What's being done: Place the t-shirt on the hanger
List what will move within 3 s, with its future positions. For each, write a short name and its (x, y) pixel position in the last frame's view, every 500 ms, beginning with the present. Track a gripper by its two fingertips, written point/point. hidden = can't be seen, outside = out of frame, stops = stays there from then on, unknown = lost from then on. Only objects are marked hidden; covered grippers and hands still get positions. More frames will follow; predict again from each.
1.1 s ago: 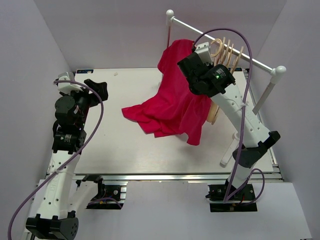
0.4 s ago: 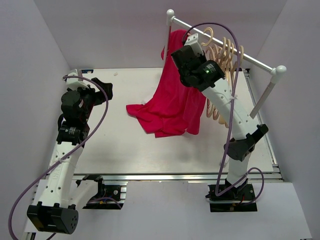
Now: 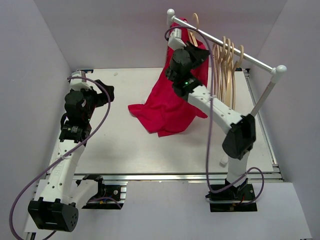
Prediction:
red t-shirt: (174, 86) (175, 86) (177, 88) (177, 89) stops
wooden hanger: (194, 42) (195, 43) (197, 47) (197, 47) stops
robot's left gripper: (96, 91)/(112, 86) (95, 91)/(111, 87) (96, 93)/(111, 88) (96, 93)/(112, 88) (94, 94)/(110, 89) (85, 100)/(100, 93) (84, 107)/(98, 99)
robot's right gripper: (209, 52)/(210, 51) (211, 55)/(212, 54) (211, 59)/(211, 59) (205, 64)/(214, 57) (183, 68)/(192, 61) (138, 102)/(145, 88) (153, 135)/(164, 123)

